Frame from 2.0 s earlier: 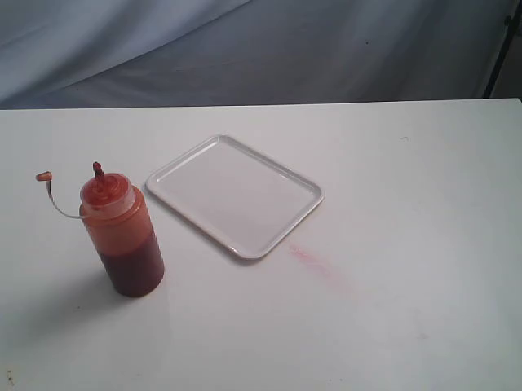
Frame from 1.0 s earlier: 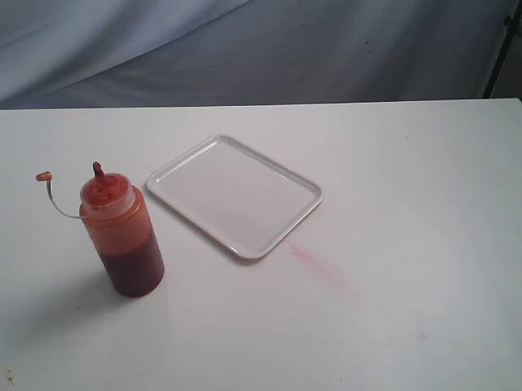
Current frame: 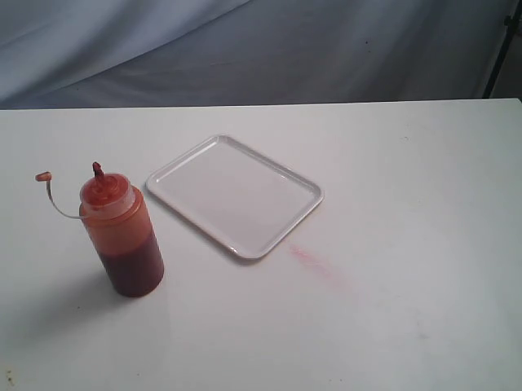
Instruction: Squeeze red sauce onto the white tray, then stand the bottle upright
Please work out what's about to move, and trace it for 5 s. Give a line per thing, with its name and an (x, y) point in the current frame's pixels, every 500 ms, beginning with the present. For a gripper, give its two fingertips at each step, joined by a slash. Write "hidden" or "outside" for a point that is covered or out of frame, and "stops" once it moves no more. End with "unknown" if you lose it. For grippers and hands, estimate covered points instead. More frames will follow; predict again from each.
robot's left gripper: outside outside outside outside outside outside outside outside/(43, 50) outside/(60, 85) outside/(53, 101) outside/(25, 130)

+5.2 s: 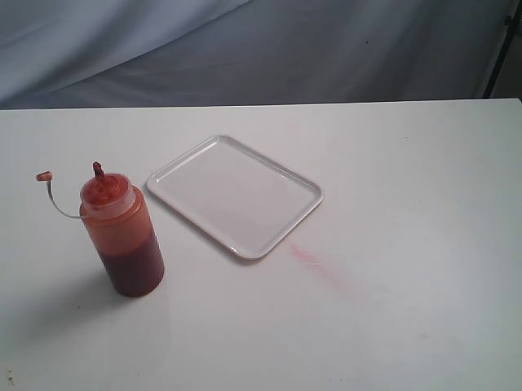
robot's left gripper: outside outside/(25, 271) outside/(70, 286) (17, 298)/(86, 322) (71, 272)/(136, 308) (80, 275)/(143, 312) (78, 264)/(143, 300) (89, 262)/(154, 303) (90, 255)/(156, 293) (103, 257)/(166, 294) (105, 231)/(169, 263)

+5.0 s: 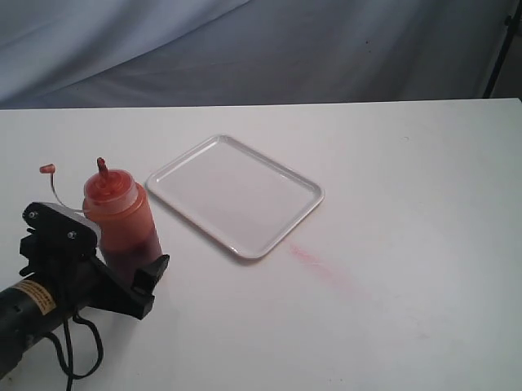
red sauce squeeze bottle: (125, 231) (124, 230) (124, 230) (119, 223) (117, 222) (123, 209) (116, 208) (109, 208) (102, 208) (83, 146) (82, 89)
robot's left gripper: (105, 231)/(169, 263) (107, 235)/(170, 264) (106, 236)/(170, 263) (109, 232)/(171, 254) (102, 231)/(165, 250) (123, 232)/(164, 246) (123, 231)/(165, 247) (116, 236)/(159, 253) (106, 220)/(151, 241) (101, 159)/(150, 188) (89, 107)/(141, 136)

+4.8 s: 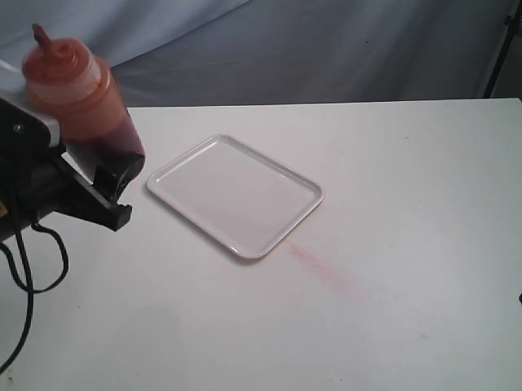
red sauce squeeze bottle: (84, 109) (79, 59) (73, 53) (102, 62) (126, 72) (149, 73) (167, 71) (185, 103) (196, 100) (207, 113) (210, 109)
robot's left gripper: (94, 131)/(144, 161) (74, 89)/(126, 119) (48, 71)/(94, 115) (67, 85)/(105, 131) (91, 76)/(116, 126) (113, 68)/(130, 120) (134, 56)/(146, 110) (154, 80)/(153, 130) (173, 64)/(164, 112) (188, 67)/(167, 108) (192, 67)/(169, 106)
robot's right gripper: outside (515, 331)/(515, 331) (341, 261)/(341, 261) (314, 50)/(314, 50) (346, 66)/(346, 66) (382, 57)/(382, 57) (354, 36)/(358, 39) (309, 22)/(338, 43) (269, 29)/(299, 45) (250, 63)/(279, 77) (234, 100)/(268, 85)

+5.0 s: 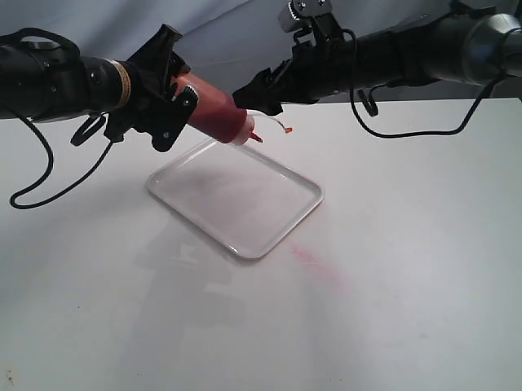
red sauce squeeze bottle: (210, 109) (194, 118) (193, 107) (202, 109) (197, 110) (196, 110) (198, 109) (201, 108) (199, 108) (197, 108) (196, 104)
robot's left gripper: (192, 67)/(169, 106) (173, 73)/(149, 114) (172, 66)/(147, 108) (186, 60)/(159, 103) (173, 54)/(146, 98) (173, 54)/(145, 98) (175, 54)/(148, 97) (180, 53)/(153, 97) (176, 54)/(147, 97) (176, 54)/(147, 96) (175, 43)/(145, 85)
robot's right gripper: (234, 100)/(268, 85) (230, 121)/(254, 84) (188, 132)/(208, 83) (187, 139)/(210, 99) (169, 136)/(192, 99) (169, 135)/(192, 98) (167, 138)/(193, 95) (161, 144)/(194, 90) (157, 136)/(195, 84) (158, 140)/(196, 87) (161, 139)/(196, 86)

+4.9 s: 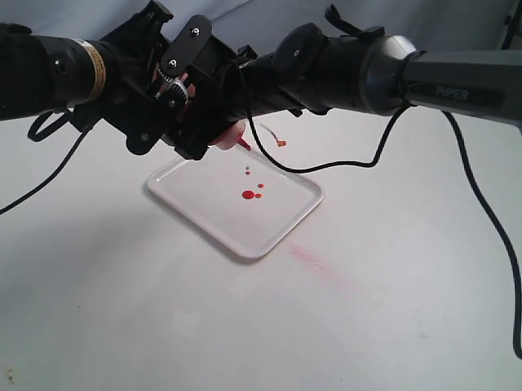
red sauce squeeze bottle: (197, 104) (195, 101) (193, 97) (193, 97) (193, 97) (193, 97) (195, 95) (196, 94) (192, 93) (178, 93) (181, 95)
robot's left gripper: (175, 46)/(145, 88) (171, 35)/(140, 78) (168, 35)/(138, 78) (168, 35)/(138, 78) (168, 35)/(138, 78) (168, 35)/(138, 78) (169, 35)/(139, 78) (171, 32)/(141, 76) (167, 32)/(141, 80) (148, 38)/(125, 88) (148, 39)/(126, 89)
robot's right gripper: (162, 139)/(196, 86) (163, 134)/(194, 85) (168, 125)/(192, 87) (168, 125)/(192, 87) (168, 125)/(192, 87) (168, 125)/(192, 87) (162, 134)/(198, 76) (156, 126)/(197, 71) (163, 127)/(205, 74) (175, 127)/(216, 75) (206, 102)/(244, 59)

